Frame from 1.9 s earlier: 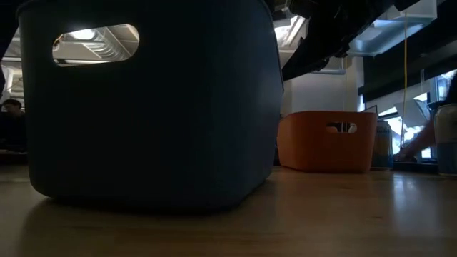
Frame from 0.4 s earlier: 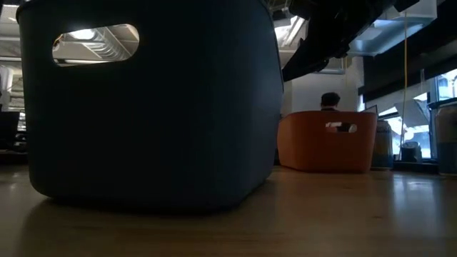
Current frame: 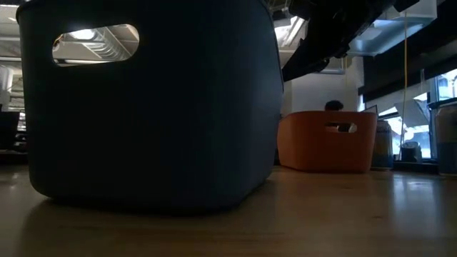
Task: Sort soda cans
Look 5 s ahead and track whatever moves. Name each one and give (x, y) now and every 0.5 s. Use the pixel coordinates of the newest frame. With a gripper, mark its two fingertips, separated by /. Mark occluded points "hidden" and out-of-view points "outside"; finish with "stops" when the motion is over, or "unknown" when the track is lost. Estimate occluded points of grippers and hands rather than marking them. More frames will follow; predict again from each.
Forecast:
left gripper: (189, 89)/(204, 89) (193, 89)/(207, 89) (193, 89)/(207, 89) (193, 89)/(207, 89) (193, 89)/(207, 89) (193, 89)/(207, 89) (193, 89)/(207, 89) (176, 83)/(190, 83) (102, 46)/(119, 44) outside outside
right gripper: (273, 80)/(278, 81) (271, 80)/(277, 81) (271, 80)/(277, 81) (264, 74)/(269, 75) (263, 73)/(268, 74) (264, 73)/(268, 75) (264, 74)/(268, 75) (268, 74)/(274, 77) (281, 75)/(286, 79) outside outside

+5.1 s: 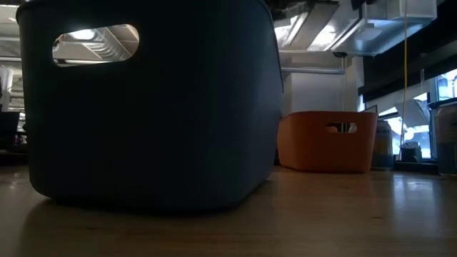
right gripper: outside (246, 25)/(253, 25) (235, 31)/(242, 31) (244, 38)/(251, 39) (252, 42)/(259, 42) (253, 42)/(261, 42) outside outside outside outside outside

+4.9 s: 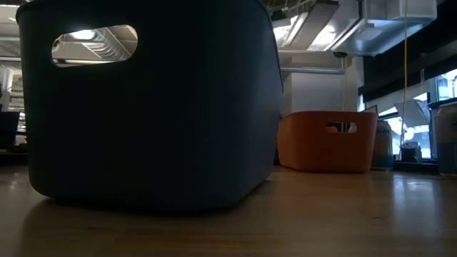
dark blue plastic bin: (151, 100) (151, 100) (151, 100) (151, 100) (151, 100) (151, 100) (151, 100) (151, 100) (165, 100) (180, 100) (191, 101)

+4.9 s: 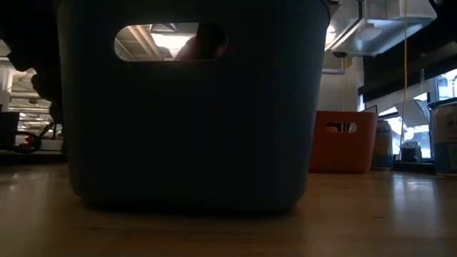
left gripper: (89, 132)/(107, 125) (89, 114)/(107, 107) (89, 107)/(107, 100) stops
right gripper: outside (196, 71)/(214, 71) (187, 73)/(207, 73) (171, 75)/(195, 75) (222, 78)/(246, 76) (290, 82)/(312, 77) (358, 86)/(378, 79) (355, 108)/(376, 104) (357, 117)/(379, 115) (354, 128)/(380, 124) (354, 131)/(380, 127)

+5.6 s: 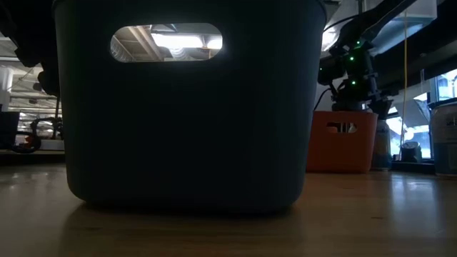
blue and white soda can: (378, 146) (383, 135) (376, 113) (348, 118) (320, 124) hidden hidden hidden hidden hidden hidden
right gripper: (356, 131)/(379, 127) (370, 119)/(389, 115) (364, 102)/(383, 96) (338, 106)/(355, 102) (312, 110)/(328, 108) (298, 125)/(314, 124) (294, 128)/(311, 127) (294, 128)/(311, 127) (289, 127)/(311, 126) (284, 126)/(311, 125) (308, 120)/(333, 118)

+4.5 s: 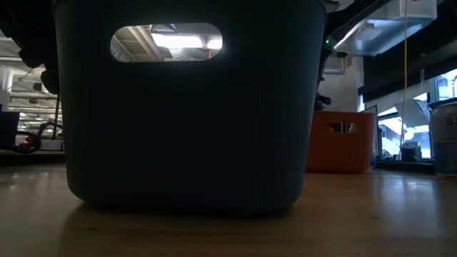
blue and white soda can: (366, 146) (366, 146) (366, 146) (366, 146) (366, 146) (367, 146) (367, 143) (345, 124) (347, 124) hidden hidden
right gripper: (284, 126)/(311, 125) (308, 120)/(333, 118) (332, 114)/(354, 111) (345, 119)/(367, 116) (343, 127)/(367, 123) (346, 136)/(370, 130) (350, 136)/(370, 131) (331, 126)/(353, 121) (334, 126)/(358, 121) (335, 130)/(363, 127) (334, 134)/(365, 132)

